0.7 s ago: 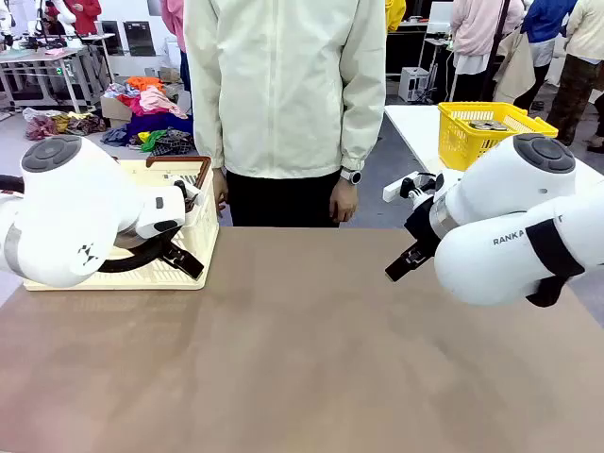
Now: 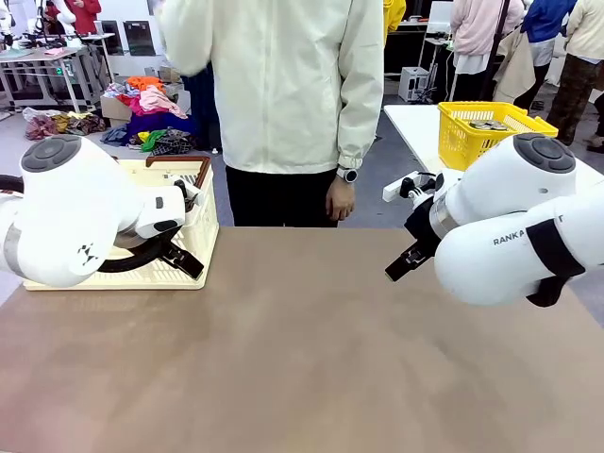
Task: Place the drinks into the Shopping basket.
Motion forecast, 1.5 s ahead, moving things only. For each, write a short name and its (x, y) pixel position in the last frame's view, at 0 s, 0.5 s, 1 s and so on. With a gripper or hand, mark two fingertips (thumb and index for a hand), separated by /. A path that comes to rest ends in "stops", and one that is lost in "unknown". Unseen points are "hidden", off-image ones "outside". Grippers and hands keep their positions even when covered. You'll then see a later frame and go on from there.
hand on the right: (327, 213)/(333, 220) (330, 207)/(335, 214) (333, 201)/(336, 207) (335, 195)/(338, 201)
robot's left gripper: (197, 276)/(166, 256) (197, 276)/(166, 256) (197, 276)/(166, 256) (217, 295)/(186, 279)
robot's right gripper: (421, 254)/(390, 275) (421, 254)/(390, 275) (421, 254)/(390, 275) (419, 294)/(388, 309)

